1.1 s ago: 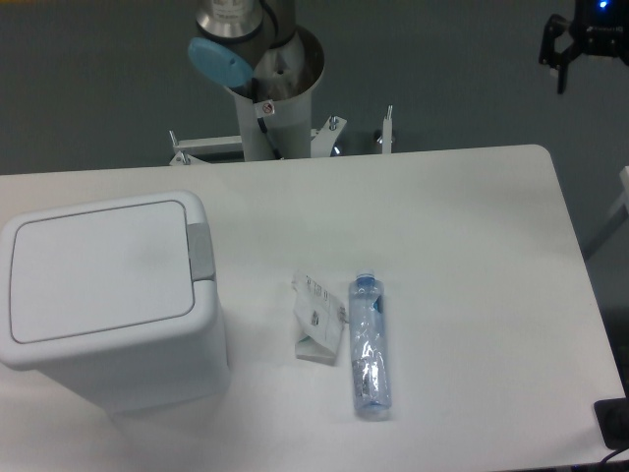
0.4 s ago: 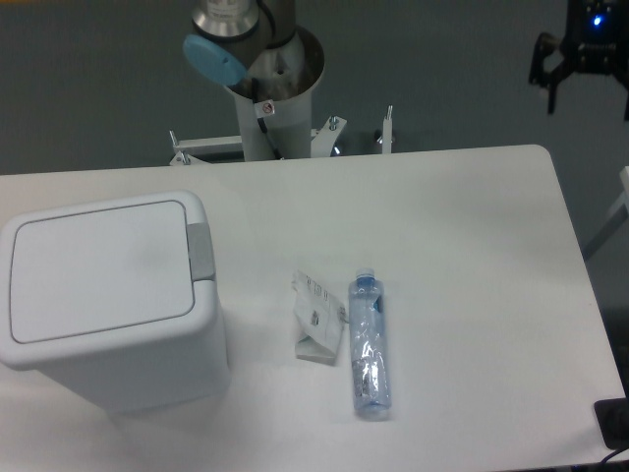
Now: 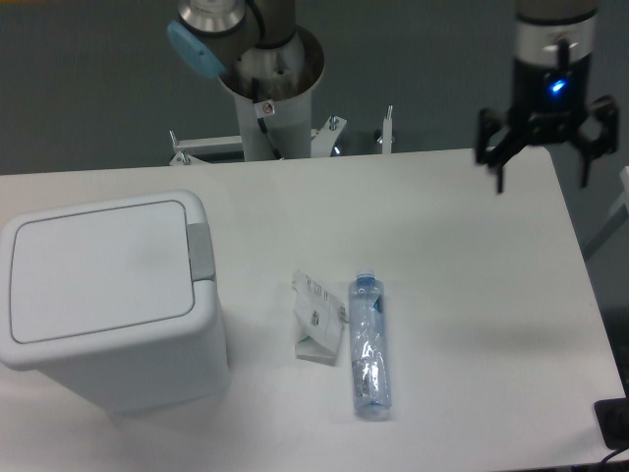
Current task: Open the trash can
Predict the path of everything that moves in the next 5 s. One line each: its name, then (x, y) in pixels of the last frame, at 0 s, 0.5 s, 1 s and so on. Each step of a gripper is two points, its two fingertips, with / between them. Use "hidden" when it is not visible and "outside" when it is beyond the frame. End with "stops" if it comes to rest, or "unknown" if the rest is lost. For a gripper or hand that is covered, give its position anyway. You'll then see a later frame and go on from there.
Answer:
white trash can lid: (101, 271) (101, 271) (101, 271) (101, 271) (101, 271) (101, 271) (101, 270) (99, 266) (82, 262) (44, 258) (15, 256)
gripper: (582, 182)/(506, 188) (448, 206)/(379, 228) (312, 232)/(242, 240) (300, 235)/(232, 241) (289, 240)/(222, 246) (281, 246)/(214, 251) (274, 249)/(206, 253) (276, 251)/(208, 255) (277, 254)/(209, 259) (377, 231)/(298, 236) (568, 181)/(483, 204)

